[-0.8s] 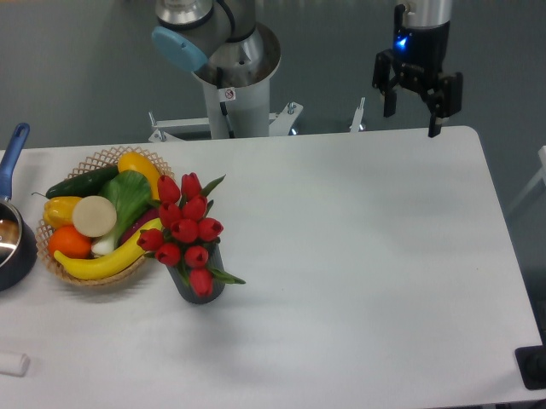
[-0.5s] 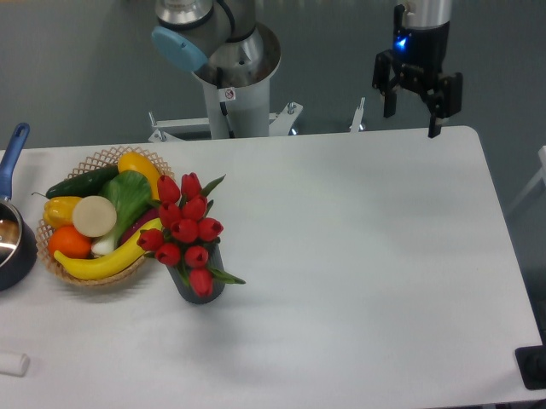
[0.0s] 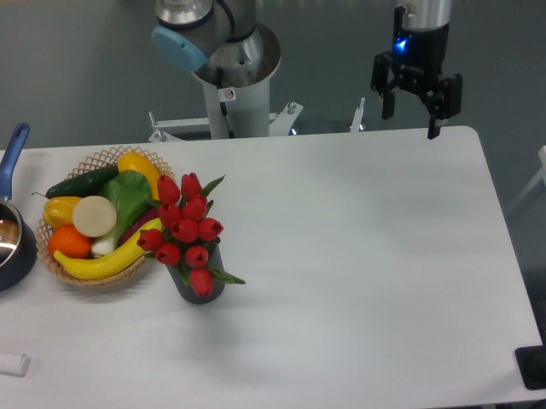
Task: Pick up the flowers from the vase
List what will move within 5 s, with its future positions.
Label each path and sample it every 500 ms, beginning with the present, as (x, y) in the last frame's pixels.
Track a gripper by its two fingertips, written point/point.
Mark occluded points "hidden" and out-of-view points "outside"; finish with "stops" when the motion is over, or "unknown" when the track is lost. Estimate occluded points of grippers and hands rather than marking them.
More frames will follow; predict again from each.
gripper: (431, 136)/(389, 118) (416, 148)/(368, 133) (389, 165)/(340, 148) (365, 191)/(316, 172) (312, 204)/(265, 176) (281, 219)/(238, 186) (252, 228)/(213, 192) (227, 234)/(193, 197) (217, 250)/(185, 212) (204, 265)/(174, 224) (190, 261)/(171, 233)

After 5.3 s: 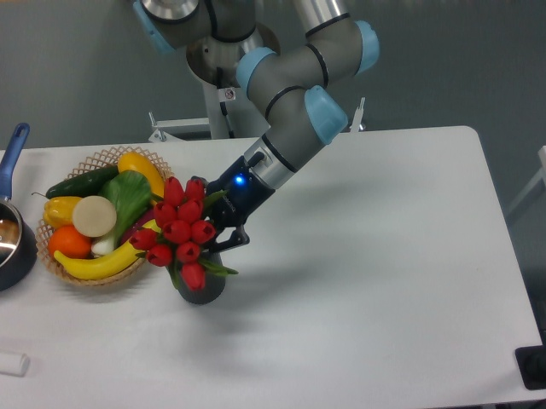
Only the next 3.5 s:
red tulip bouquet: (181, 233) (182, 224) (173, 189) (181, 176) (188, 160) (194, 140) (294, 133) (433, 130)
gripper: (187, 256)/(175, 239) (187, 252)/(175, 235) (177, 225)/(162, 208) (180, 214)/(163, 196) (194, 207)/(175, 190) (184, 191)/(163, 172) (302, 180)/(276, 166) (437, 170)/(410, 163)

